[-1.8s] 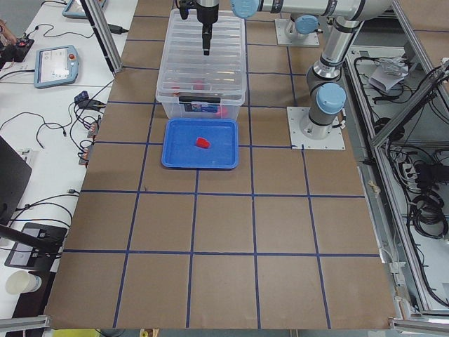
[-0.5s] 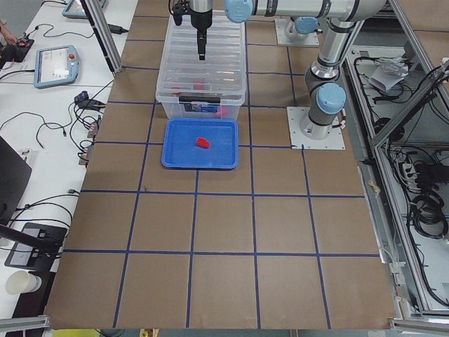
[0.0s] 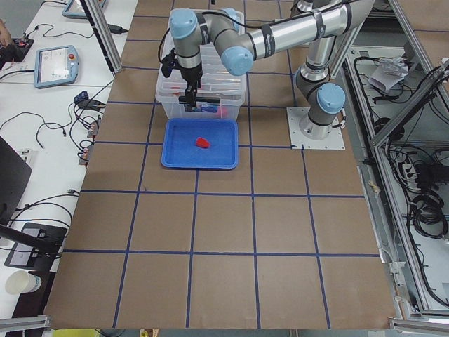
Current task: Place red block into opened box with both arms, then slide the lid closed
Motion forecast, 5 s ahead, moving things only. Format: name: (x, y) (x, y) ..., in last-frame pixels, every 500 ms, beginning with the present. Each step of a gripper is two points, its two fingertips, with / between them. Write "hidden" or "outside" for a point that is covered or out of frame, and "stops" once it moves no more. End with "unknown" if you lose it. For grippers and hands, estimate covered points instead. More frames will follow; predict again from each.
red block: (203, 143) (203, 143) (203, 143) (203, 143) (203, 143) (202, 138) (198, 121) (194, 105) (196, 87) (201, 81) (202, 86)
clear ribbed plastic lid: (204, 51) (204, 50) (204, 50) (204, 48) (204, 46) (205, 41) (206, 36) (206, 31) (206, 27) stops
left gripper: (189, 111)/(190, 106) (188, 125)/(191, 121) (188, 140)/(192, 137) (190, 148)/(195, 145) (194, 149)/(198, 145) (195, 144)/(199, 138) (191, 126)/(195, 121) (188, 109)/(191, 104) (191, 91)/(193, 86) (197, 84)/(198, 79) (200, 90)/(200, 85)

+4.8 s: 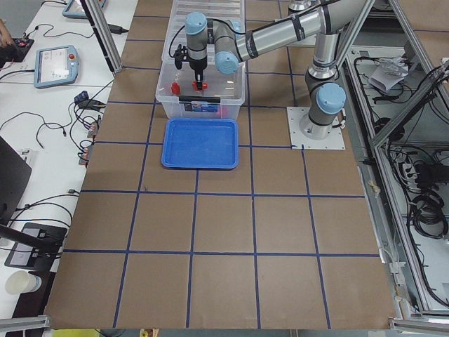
clear ribbed plastic lid: (206, 25) (206, 25) (206, 25) (206, 25) (206, 25) (206, 25) (206, 25) (206, 25) (206, 25) (206, 30) (205, 36)
left gripper: (199, 89)/(200, 84) (200, 92)/(201, 87) (201, 95)/(201, 90) (202, 98)/(202, 93) (202, 98)/(202, 93) (198, 84)/(198, 79) (196, 70)/(196, 66) (201, 59)/(201, 54) (206, 48)/(206, 43) (208, 49)/(208, 44) (210, 49)/(210, 45)

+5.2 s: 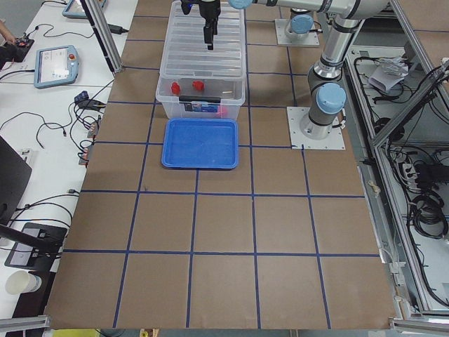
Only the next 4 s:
clear ribbed plastic lid: (205, 38) (205, 41) (204, 44) (204, 47) (204, 48) stops
left gripper: (210, 50)/(210, 46) (209, 50)/(209, 46) (208, 50)/(208, 46) (207, 52)/(207, 48) (206, 54)/(206, 49) (206, 54)/(206, 50) stops

